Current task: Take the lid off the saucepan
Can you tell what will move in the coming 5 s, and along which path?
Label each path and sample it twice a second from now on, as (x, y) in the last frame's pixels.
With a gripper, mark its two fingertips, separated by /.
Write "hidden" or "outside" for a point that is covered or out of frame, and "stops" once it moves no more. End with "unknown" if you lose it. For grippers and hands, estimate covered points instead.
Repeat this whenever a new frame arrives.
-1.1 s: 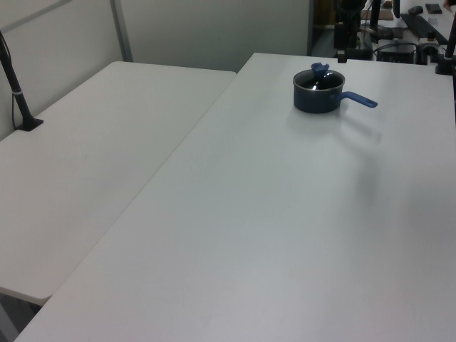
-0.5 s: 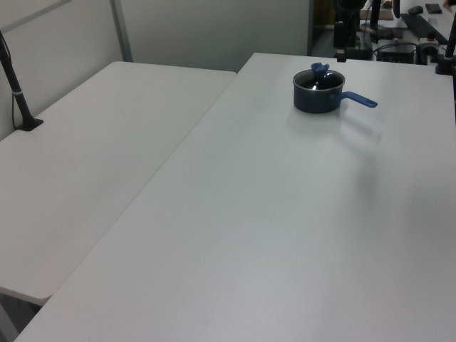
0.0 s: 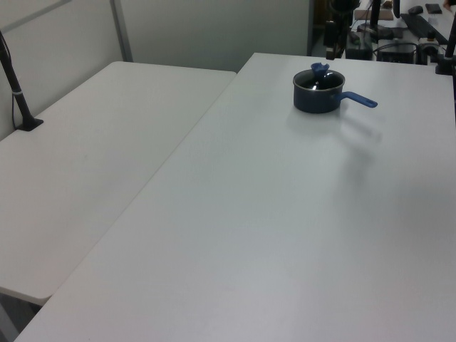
glass lid with blue knob: (319, 78) (319, 78) (319, 78) (319, 78) (319, 78) (318, 79) (318, 79) (317, 78) (310, 79) (296, 117) (309, 167)
gripper: (341, 46)/(329, 59) (340, 43)/(328, 55) (335, 51)/(323, 62) (327, 61)/(316, 72) (322, 67)/(312, 75) (321, 68)/(312, 76) (324, 70)/(315, 79) (323, 72)/(317, 79) (311, 66)/(305, 72) (303, 109)/(299, 118) (313, 158)/(308, 170)

